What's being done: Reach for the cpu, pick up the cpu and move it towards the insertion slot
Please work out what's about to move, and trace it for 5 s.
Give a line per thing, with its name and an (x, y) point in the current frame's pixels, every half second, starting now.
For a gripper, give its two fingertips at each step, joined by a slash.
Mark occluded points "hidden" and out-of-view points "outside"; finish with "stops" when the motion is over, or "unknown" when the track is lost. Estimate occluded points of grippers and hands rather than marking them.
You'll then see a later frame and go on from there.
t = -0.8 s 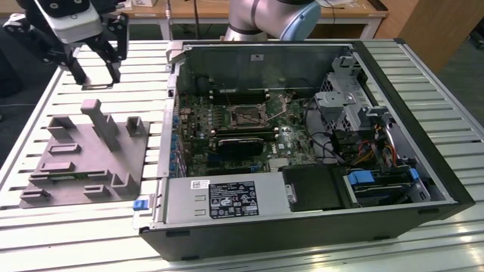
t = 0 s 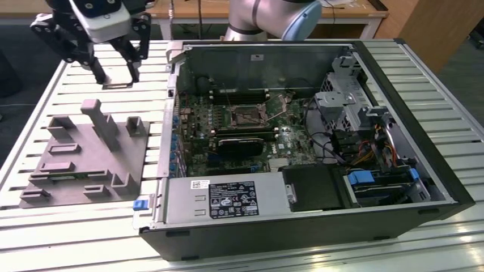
square silver CPU: (116, 76) (130, 76) (144, 76) (157, 75) (171, 75) (185, 74) (198, 74) (212, 74) (225, 73) (237, 73) (247, 72)
black robot gripper: (101, 82)/(136, 80) (115, 81)/(149, 80) (128, 81)/(162, 79) (142, 80)/(175, 79) (155, 80)/(188, 79) (169, 80)/(201, 79) (182, 79)/(215, 78) (196, 79)/(228, 78) (209, 79)/(241, 77) (222, 78)/(254, 77) (232, 77)/(263, 76)

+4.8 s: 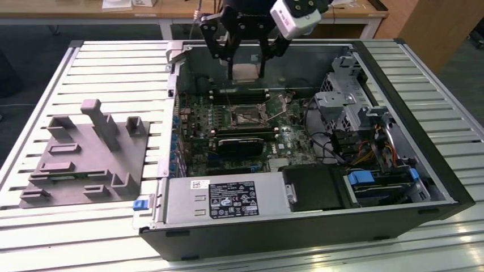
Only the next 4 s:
square silver CPU: (245, 73) (250, 71) (255, 70) (259, 68) (260, 65) (260, 62) stops
black robot gripper: (230, 78)/(262, 76) (235, 76)/(266, 75) (240, 75)/(270, 73) (245, 73)/(275, 72) (246, 71)/(275, 69) (246, 68)/(275, 66) stops

